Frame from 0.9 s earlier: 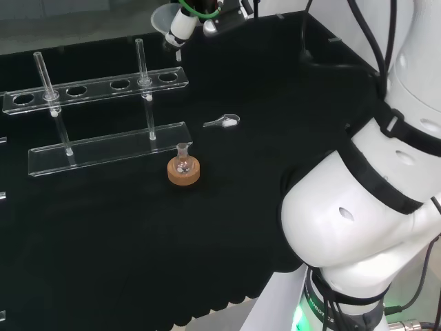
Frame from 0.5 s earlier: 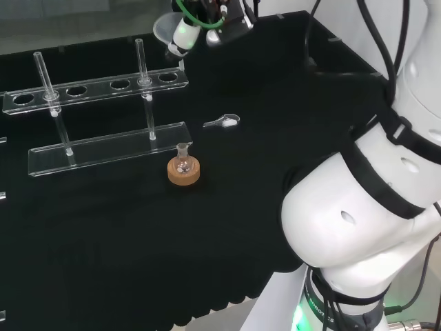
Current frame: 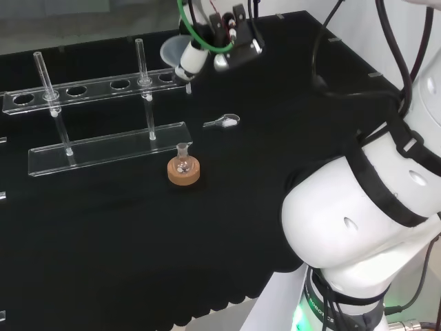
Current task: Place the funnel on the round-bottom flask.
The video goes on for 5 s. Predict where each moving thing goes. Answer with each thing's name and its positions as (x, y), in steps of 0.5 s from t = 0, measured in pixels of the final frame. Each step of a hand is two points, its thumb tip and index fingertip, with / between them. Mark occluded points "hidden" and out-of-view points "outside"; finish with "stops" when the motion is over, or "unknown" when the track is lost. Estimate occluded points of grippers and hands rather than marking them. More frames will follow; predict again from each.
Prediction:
translucent plastic funnel: (181, 61) (179, 85) (176, 105) (174, 116) (174, 119) (176, 119) (178, 121) (179, 124) (179, 127) (179, 129) (178, 131)
white and black robot hand: (178, 80)/(187, 66) (174, 103)/(184, 88) (172, 121)/(181, 107) (172, 132)/(179, 118) (172, 134)/(179, 121) (174, 134)/(181, 121) (176, 137)/(182, 123) (177, 139)/(183, 126) (177, 141)/(182, 128) (177, 143)/(182, 130) (176, 145)/(182, 132)

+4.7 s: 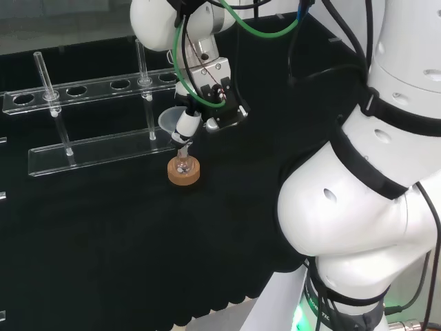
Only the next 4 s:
white and black robot hand: (176, 144)/(182, 131) (176, 146)/(182, 133) (176, 148)/(182, 135) (177, 150)/(182, 135) (177, 150)/(181, 132) (176, 150)/(177, 121) (172, 147)/(172, 106) (174, 132)/(176, 84) (180, 119)/(183, 68)

